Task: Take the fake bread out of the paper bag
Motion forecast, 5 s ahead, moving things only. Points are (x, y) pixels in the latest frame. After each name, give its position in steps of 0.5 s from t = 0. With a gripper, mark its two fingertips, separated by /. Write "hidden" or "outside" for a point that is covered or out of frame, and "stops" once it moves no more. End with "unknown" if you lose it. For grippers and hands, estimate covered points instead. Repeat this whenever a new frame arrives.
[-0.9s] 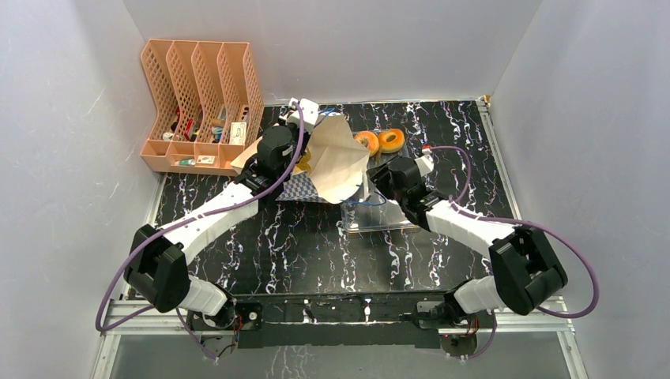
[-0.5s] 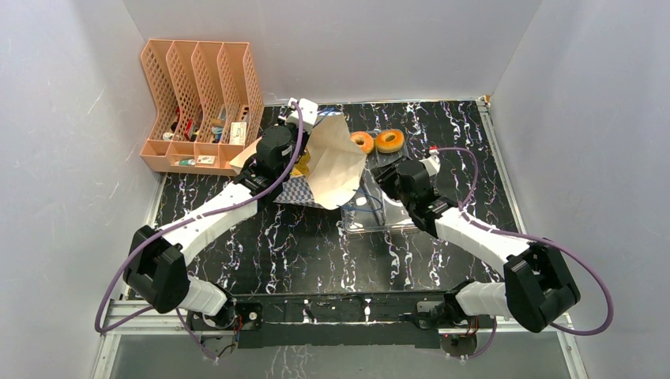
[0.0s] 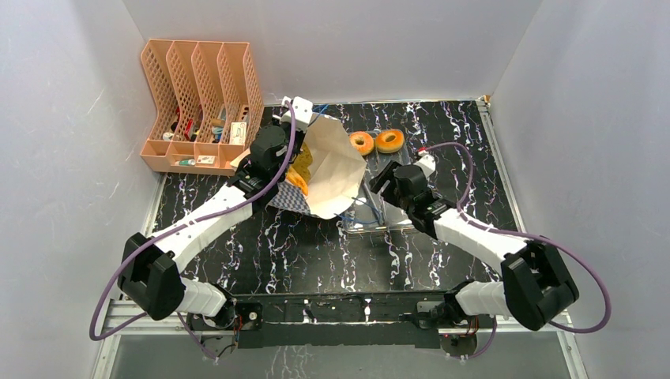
pale orange bagel: (360, 142) (360, 142) (360, 142) (360, 143) (362, 145) (366, 147) (370, 151) stops
robot's right gripper: (373, 181)/(388, 189) (372, 198)/(390, 203) (368, 197)/(382, 199) (369, 195)/(378, 196) (366, 190)/(376, 192) (372, 195)/(381, 198) (372, 202)/(381, 206) (373, 210)/(383, 214) (369, 202)/(379, 207) (371, 194)/(383, 200) (375, 204)/(381, 207)

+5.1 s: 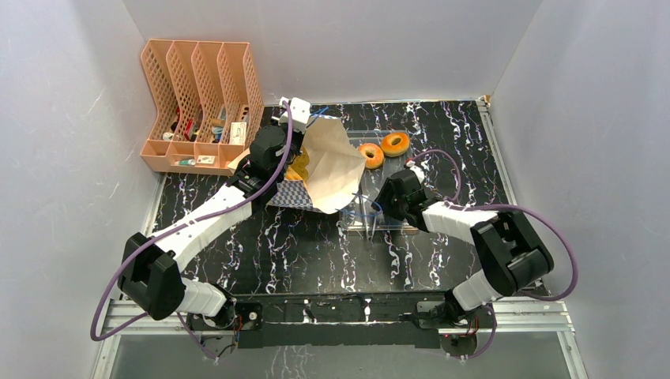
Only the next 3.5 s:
checkered paper bag: (308, 165) (308, 165) (307, 165) (309, 172) (307, 174) (306, 177) (305, 180) (305, 182)
metal tongs: (371, 204) (377, 200) (387, 196) (392, 197) (365, 214) (348, 220) (340, 217) (334, 215)
robot's left gripper: (294, 122)/(294, 122) (295, 123)/(295, 123) (298, 128)/(298, 128) (302, 135)/(302, 135) (307, 132)/(307, 132) (307, 132)/(307, 132) (303, 138)/(303, 138) (305, 144)/(305, 144)
robot's right gripper: (374, 204)/(383, 208) (379, 205)/(380, 205) (390, 205)/(391, 205) (396, 203)/(396, 203) (372, 223)/(373, 222) (356, 242)/(356, 242) (351, 227)/(352, 227) (338, 227)/(339, 227)

